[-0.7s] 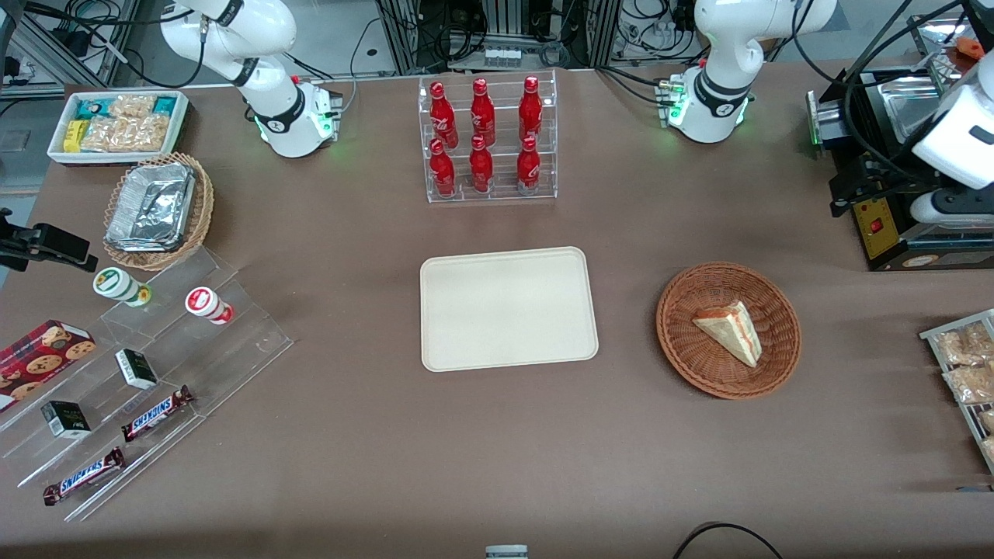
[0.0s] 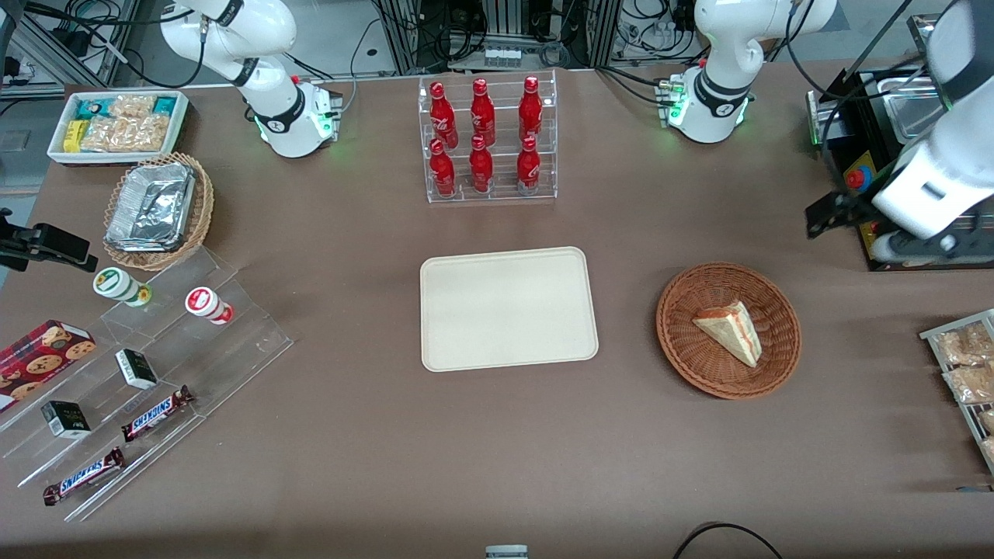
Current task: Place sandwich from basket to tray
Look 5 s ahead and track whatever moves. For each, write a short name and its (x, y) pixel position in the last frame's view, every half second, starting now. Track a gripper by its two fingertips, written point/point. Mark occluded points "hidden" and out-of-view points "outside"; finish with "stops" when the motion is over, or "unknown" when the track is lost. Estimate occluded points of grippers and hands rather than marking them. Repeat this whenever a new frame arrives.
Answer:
triangular sandwich: (731, 331) (731, 331) (731, 331) (731, 331) (731, 333) (724, 333) (628, 327) (535, 320) (510, 315) (504, 312) (502, 311)
gripper: (810, 234)/(872, 234) (768, 292)/(816, 281) (738, 326)/(768, 300) (723, 328)/(750, 302) (723, 332)/(739, 316) (724, 324)/(732, 318) (621, 310)/(629, 307) (521, 296)/(529, 296) (502, 301)/(510, 301) (489, 297)/(510, 296) (500, 294)/(549, 288)

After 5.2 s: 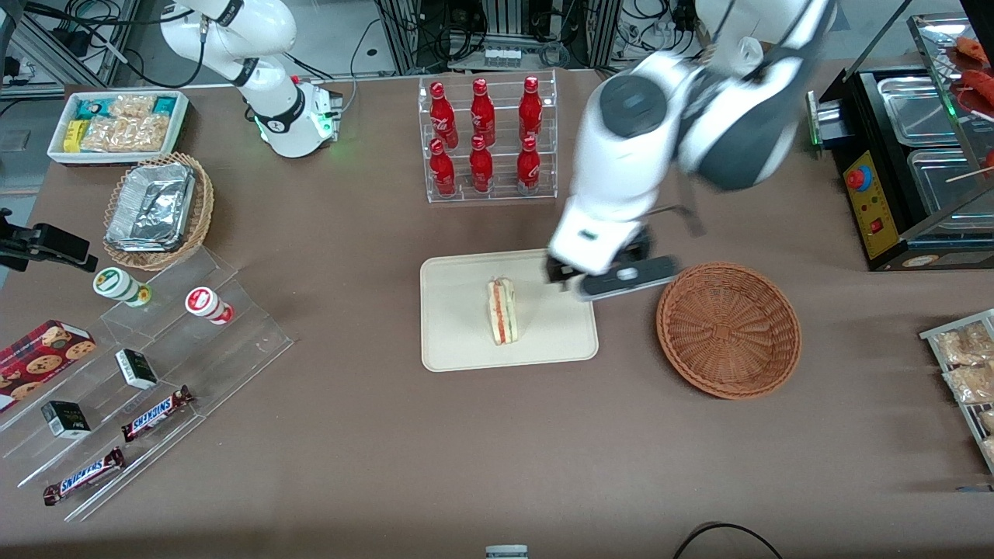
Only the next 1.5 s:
gripper: (565, 286)/(619, 273) (694, 246)/(755, 233) (811, 200)/(879, 195) (867, 186)/(936, 182)

